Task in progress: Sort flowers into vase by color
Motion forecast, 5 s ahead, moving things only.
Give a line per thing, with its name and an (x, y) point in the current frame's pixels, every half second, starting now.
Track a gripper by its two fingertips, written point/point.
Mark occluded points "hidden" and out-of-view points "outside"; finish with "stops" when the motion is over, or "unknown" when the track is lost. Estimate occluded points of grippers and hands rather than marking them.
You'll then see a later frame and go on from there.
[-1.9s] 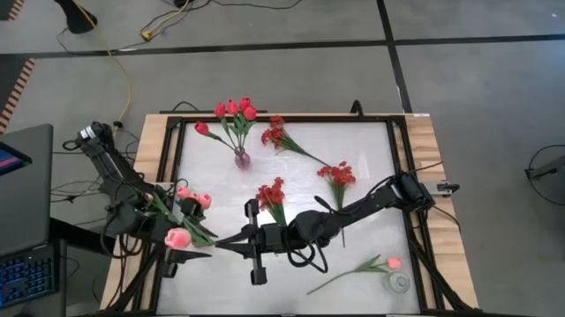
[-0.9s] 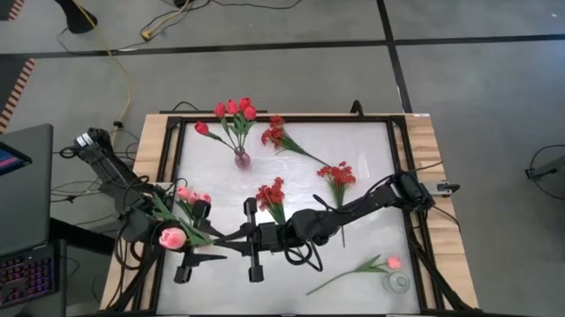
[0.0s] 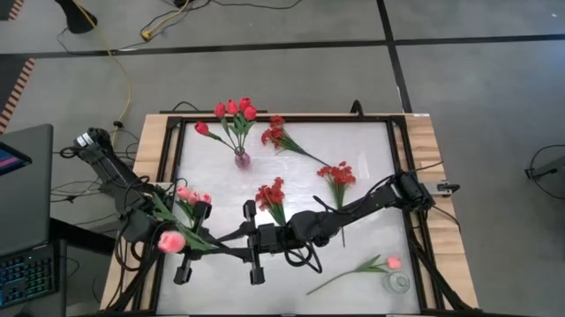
pink tulip: (185, 240) (180, 253) (150, 236) (141, 235) (153, 225) (162, 212) (165, 218) (167, 222) (171, 224) (177, 227) (178, 230)
robot's left gripper: (229, 251)/(229, 251) (220, 250)/(220, 250) (189, 244)/(189, 244) (169, 251)/(169, 251) (179, 232)/(179, 232) (184, 226)/(184, 226) (186, 232)/(186, 232) (188, 233)/(188, 233) (188, 233)/(188, 233) (192, 235)/(192, 235) (192, 237)/(192, 237)
robot's right gripper: (215, 247)/(214, 238) (215, 252)/(215, 227) (221, 258)/(220, 233) (221, 253)/(221, 230) stops

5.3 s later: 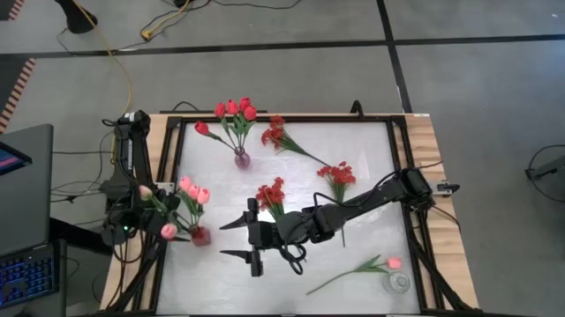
pink tulip: (177, 233) (173, 255) (192, 254) (202, 251) (202, 240) (207, 225) (214, 221) (225, 218) (226, 220) (223, 224) (222, 225)
pink tulip: (189, 199) (177, 198) (180, 200) (181, 201) (181, 200) (187, 200) (188, 206) (192, 210) stops
pink tulip: (194, 205) (188, 192) (190, 193) (192, 194) (192, 194) (197, 197) (198, 201) (201, 203) (201, 203) (203, 207) (208, 205)
pink tulip: (200, 208) (202, 193) (206, 192) (208, 191) (210, 192) (213, 201) (213, 205) (217, 205) (217, 205) (222, 207) (221, 210)
square red glass vase: (200, 235) (205, 224) (209, 225) (211, 226) (212, 226) (210, 231) (208, 233) (215, 236) (215, 236) (211, 236) (216, 238)
robot's left gripper: (193, 235)/(191, 241) (190, 236)/(183, 249) (185, 235)/(178, 247) (184, 236)/(176, 248) (184, 241)/(176, 252) (183, 247)/(174, 257) stops
robot's right gripper: (220, 250)/(220, 227) (220, 250)/(220, 228) (220, 251)/(220, 228) (224, 242)/(226, 221) (227, 244)/(229, 225) (217, 239)/(220, 219) (216, 233)/(220, 214) (216, 227)/(222, 208) (218, 220)/(218, 219) (213, 225)/(214, 222) (209, 231)/(213, 218)

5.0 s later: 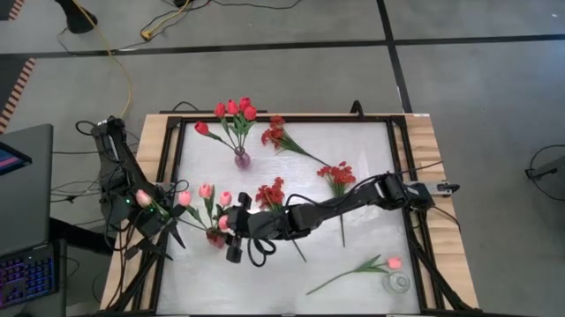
pink tulip: (222, 225) (222, 225) (222, 224) (222, 223) (222, 223) (222, 223) (222, 219) (219, 205) stops
pale pink tulip: (162, 210) (162, 210) (162, 210) (162, 210) (162, 210) (162, 210) (162, 210) (163, 210) (164, 213) (166, 217) (167, 221)
pink tulip: (221, 210) (220, 210) (220, 210) (220, 210) (220, 210) (221, 210) (219, 208) (216, 198) stops
robot's left gripper: (185, 249)/(174, 259) (185, 249)/(174, 259) (185, 249)/(174, 259) (185, 249)/(174, 259) (184, 249)/(174, 260) (187, 246)/(177, 257) (187, 246)/(177, 257) (187, 248)/(177, 259) (188, 250)/(178, 261) (191, 254)/(181, 265) (192, 258)/(182, 269)
robot's right gripper: (209, 231)/(213, 218) (212, 235)/(216, 213) (214, 228)/(217, 205) (207, 211)/(213, 187) (224, 287)/(223, 262) (196, 295)/(193, 271) (193, 254)/(199, 233) (192, 240)/(198, 220) (192, 231)/(198, 214) (193, 237)/(198, 219) (194, 234)/(199, 219)

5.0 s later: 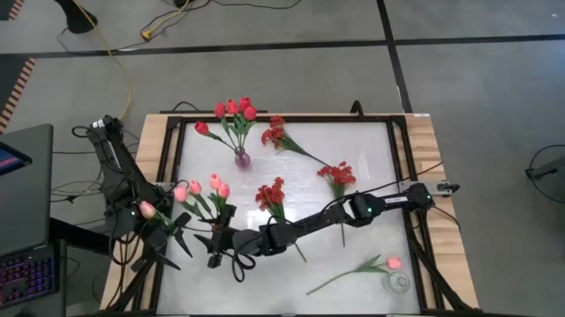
robot's left gripper: (192, 258)/(182, 269) (192, 258)/(182, 269) (187, 262)/(176, 273) (186, 265)/(174, 275) (188, 263)/(177, 273) (184, 268)/(172, 278) (185, 266)/(174, 276) (182, 270)/(169, 279) (186, 265)/(174, 276) (188, 262)/(177, 274) (185, 259)/(174, 271)
robot's right gripper: (194, 234)/(199, 219) (196, 227)/(196, 226) (196, 227)/(196, 226) (195, 226)/(196, 225) (195, 226)/(196, 225) (195, 227)/(195, 227) (194, 231)/(194, 230) stops

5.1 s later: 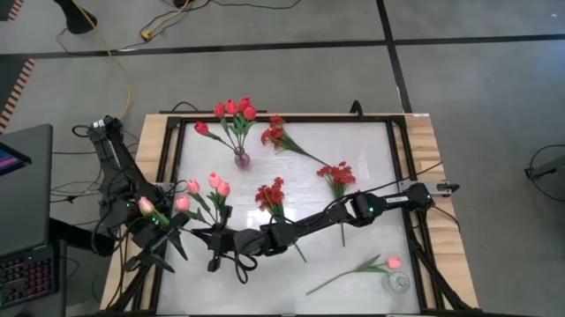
pale pink tulip: (163, 219) (163, 219) (160, 219) (155, 213) (154, 217) (158, 227) (163, 237) (167, 246) (167, 246) (168, 247) (171, 247)
robot's left gripper: (186, 261)/(175, 272) (186, 261)/(174, 272) (182, 262)/(170, 273) (177, 256)/(166, 267) (169, 266)/(156, 275) (167, 279)/(154, 286) (173, 292)/(160, 299) (173, 303)/(161, 311) (170, 304)/(157, 312) (171, 303)/(159, 311) (175, 303)/(161, 310)
robot's right gripper: (194, 233)/(195, 232) (194, 234)/(194, 233) (191, 232)/(191, 231) (189, 227)/(189, 226) (188, 242)/(188, 241) (194, 249)/(194, 248) (197, 252)/(197, 251) (197, 252)/(197, 251) (199, 256)/(199, 255) (200, 264)/(200, 263) (204, 259)/(204, 258)

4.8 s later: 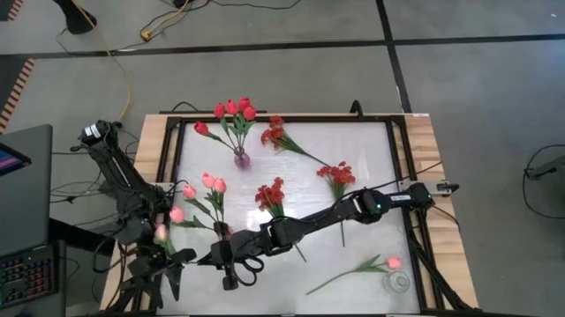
pale pink tulip: (170, 247) (173, 247) (178, 240) (175, 240) (169, 240) (185, 241) (184, 237) (183, 229) (182, 218) (192, 209) (204, 203)
robot's left gripper: (173, 304)/(159, 311) (181, 295)/(167, 303) (195, 282)/(184, 291) (198, 282)/(188, 291) (184, 294)/(174, 302) (154, 304)/(147, 310) (153, 293)/(142, 299) (127, 282)/(114, 284) (164, 260)/(157, 265) (186, 233)/(182, 241) (187, 233)/(183, 240)
robot's right gripper: (204, 260)/(204, 259) (209, 263)/(209, 262) (214, 268)/(214, 265) (210, 262)/(210, 261) (210, 260)/(210, 259) (221, 254)/(221, 254) (217, 252)/(217, 251) (221, 242)/(221, 242) (203, 233)/(203, 233) (205, 223)/(205, 222) (207, 221)/(207, 221)

